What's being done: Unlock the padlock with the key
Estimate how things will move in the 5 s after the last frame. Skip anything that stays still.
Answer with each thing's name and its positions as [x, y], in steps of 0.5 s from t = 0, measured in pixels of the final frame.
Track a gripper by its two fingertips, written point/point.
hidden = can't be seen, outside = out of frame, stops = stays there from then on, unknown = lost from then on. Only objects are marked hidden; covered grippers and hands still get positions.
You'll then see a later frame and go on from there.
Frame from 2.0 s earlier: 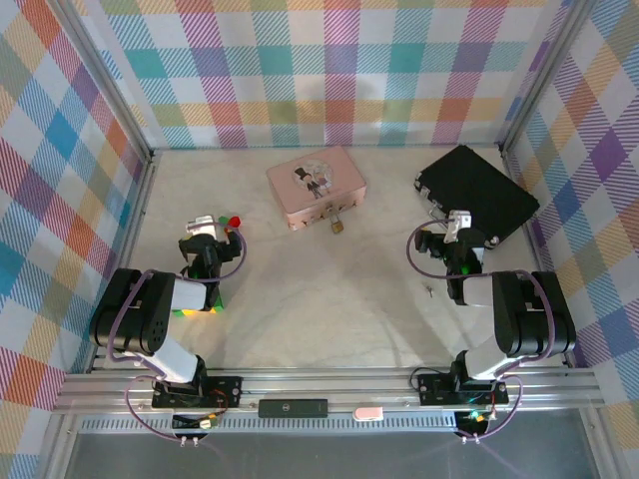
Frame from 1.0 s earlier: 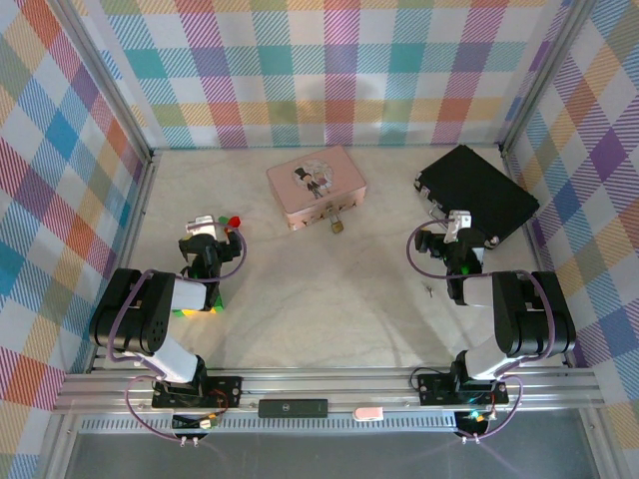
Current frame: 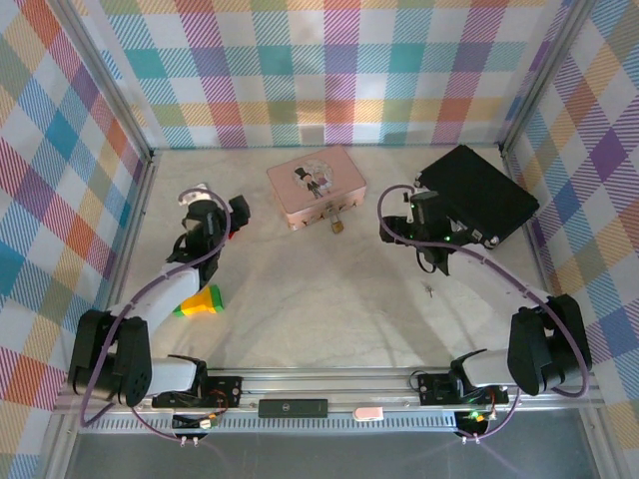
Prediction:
small silver key: [428, 289] [428, 289] [428, 289] hidden hidden [382, 246] [373, 236] [367, 236] [374, 268] [376, 286] [375, 277]
robot's left gripper: [204, 213]/[237, 200] [264, 225]/[294, 215] [285, 227]/[314, 217] [288, 226]/[315, 216] [300, 229]/[323, 218] [339, 228]/[350, 220] [349, 238]/[358, 233] [345, 234]/[353, 229] [320, 236]/[335, 232] [312, 237]/[328, 233] [301, 233]/[317, 227]
robot's right gripper: [388, 224]/[417, 224] [417, 266]/[440, 271] [426, 283]/[438, 287] [431, 286]/[432, 286] [416, 271]/[416, 271] [378, 237]/[379, 237] [371, 220]/[372, 221] [367, 222]/[368, 223] [373, 274]/[373, 274] [370, 274]/[376, 276] [370, 249]/[386, 253]

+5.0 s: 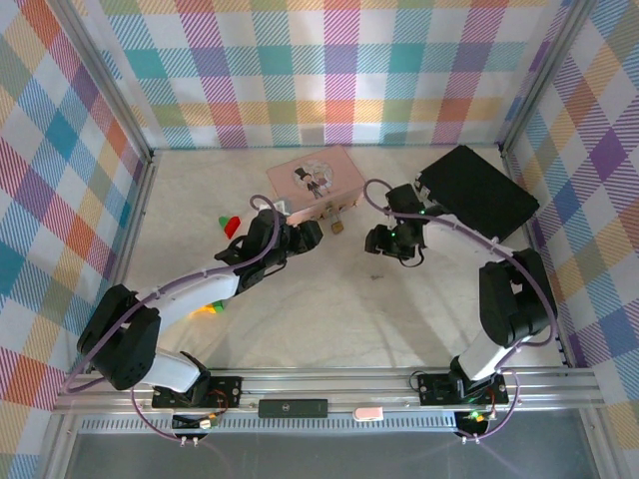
small silver key: [375, 277] hidden [375, 277] [375, 277] hidden hidden hidden hidden [335, 249] stops
robot's left gripper: [301, 233]/[317, 227] [296, 236]/[313, 231] [284, 235]/[301, 230] [287, 239]/[304, 233] [286, 238]/[304, 232] [283, 234]/[301, 228] [283, 230]/[303, 223] [303, 231]/[317, 217] [317, 241]/[326, 226] [325, 242]/[330, 230] [342, 242]/[343, 237]
robot's right gripper: [370, 250]/[386, 253] [362, 276]/[380, 281] [348, 262]/[366, 263] [365, 269]/[378, 268] [369, 270]/[373, 270] [368, 273]/[372, 273] [362, 263]/[362, 263] [346, 256]/[346, 255] [340, 251]/[340, 250] [338, 257]/[338, 257] [337, 255]/[337, 255]

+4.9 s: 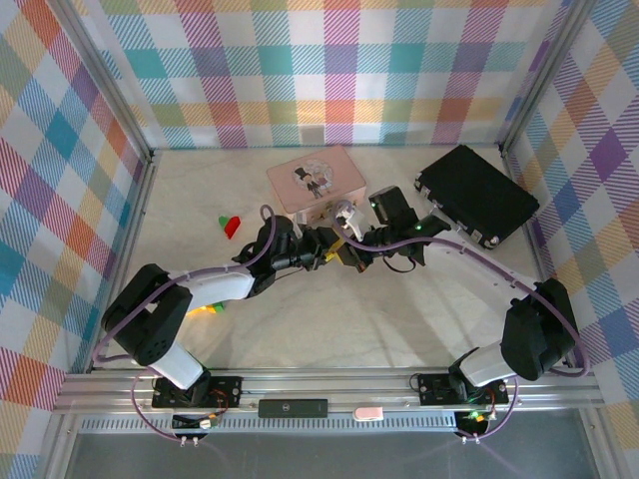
small silver key: [335, 253] [335, 253] [335, 252] [332, 251] [331, 249] [331, 246] [328, 243] stops
robot's left gripper: [340, 245]/[343, 239] [341, 241]/[341, 240] [334, 243]/[338, 236] [335, 240]/[337, 238] [329, 240]/[329, 240] [326, 244]/[332, 234] [329, 238]/[329, 238] [327, 237]/[327, 237] stops
robot's right gripper: [337, 255]/[337, 255] [338, 256]/[338, 256] [338, 254]/[338, 254] [335, 253]/[336, 252] [334, 248]/[334, 247] [334, 248]/[334, 247] [332, 246]/[332, 246] [327, 245]/[339, 236] [337, 240]/[349, 241] [332, 230]/[338, 234] [329, 228]/[332, 230]

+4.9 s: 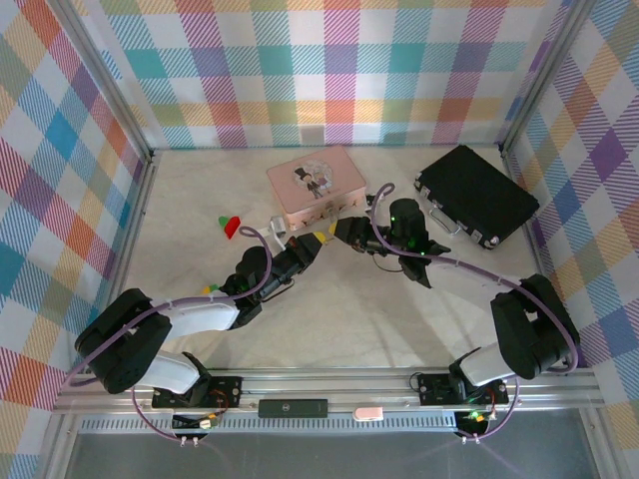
small silver key: [327, 241] [329, 241] [332, 240] [335, 237] [338, 235] [341, 239] [344, 243] [346, 246] [342, 239] [338, 231] [337, 227]
robot's left gripper: [323, 236]/[323, 236] [326, 237]/[326, 237] [326, 236]/[326, 236] [323, 242]/[330, 232] [335, 231]/[338, 228] [342, 242]/[344, 242] [339, 240]/[342, 240] [344, 245]/[344, 245] [341, 240]/[341, 240] [336, 229]/[336, 229] [337, 228]/[337, 228]
robot's right gripper: [330, 229]/[334, 231] [328, 229]/[330, 231] [331, 235]/[333, 237] [332, 226]/[332, 226] [339, 224]/[339, 224] [341, 233]/[341, 233] [341, 234]/[341, 234] [341, 233]/[341, 233] [342, 219]/[350, 220] [343, 236]/[348, 238] [340, 226]/[342, 226]

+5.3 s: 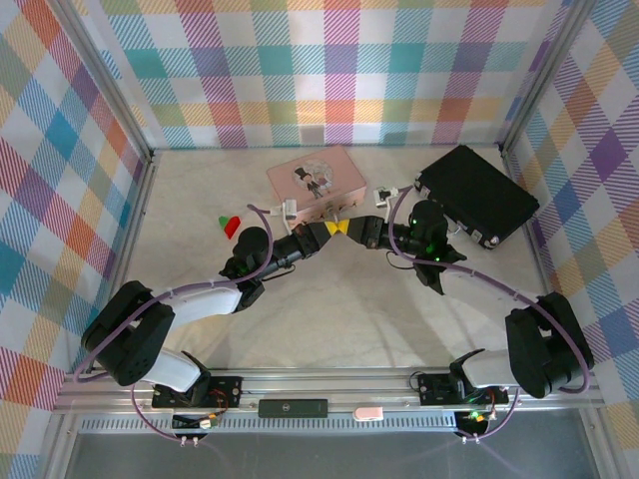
small silver key: [336, 225] [338, 225] [339, 227] [339, 227] [336, 227] [341, 222] [347, 217] [353, 212] [342, 211] [339, 213] [337, 215]
robot's left gripper: [337, 226]/[337, 226] [329, 233]/[334, 228] [309, 217]/[318, 212] [311, 220]/[323, 213] [321, 221]/[329, 213] [331, 221]/[336, 215] [335, 216]/[336, 216] [338, 206]/[338, 206] [340, 196]/[340, 197] stops
robot's right gripper: [339, 225]/[340, 225] [340, 227]/[340, 227] [344, 229]/[344, 229] [343, 226]/[343, 225] [335, 231]/[335, 230] [338, 228]/[338, 227] [337, 228]/[338, 227] [353, 216]/[363, 217] [343, 208]/[346, 210] [343, 208]/[344, 209] [340, 209]/[340, 209]

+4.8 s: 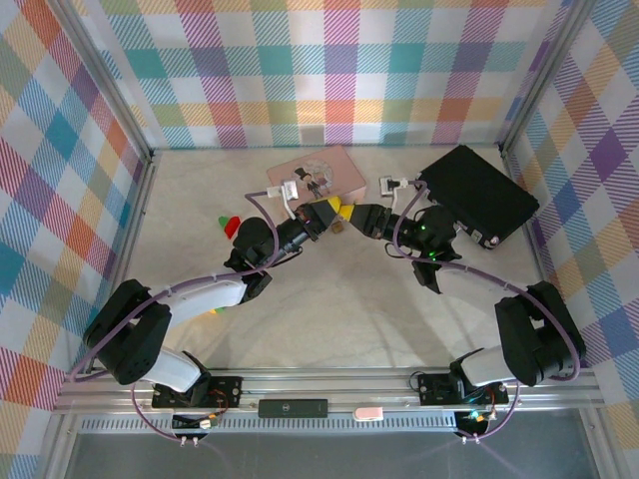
small silver key: [337, 215] [335, 217] [348, 229] [372, 233] [386, 236] [387, 236] [377, 240] [365, 245] [353, 240] [348, 237] [346, 233]
robot's left gripper: [338, 198]/[338, 198] [324, 197]/[332, 195] [297, 222]/[312, 213] [319, 233]/[337, 225] [330, 224]/[343, 221] [334, 223]/[340, 222] [339, 227]/[341, 225] [341, 221]/[342, 219] stops
robot's right gripper: [340, 210]/[340, 210] [340, 212]/[340, 212] [356, 230]/[356, 230] [389, 230]/[390, 230] [391, 237]/[391, 237] [392, 237]/[392, 237] [388, 250]/[389, 250] [368, 251]/[369, 252] [355, 241]/[355, 241] [350, 238]/[350, 239] [350, 234]/[350, 234]

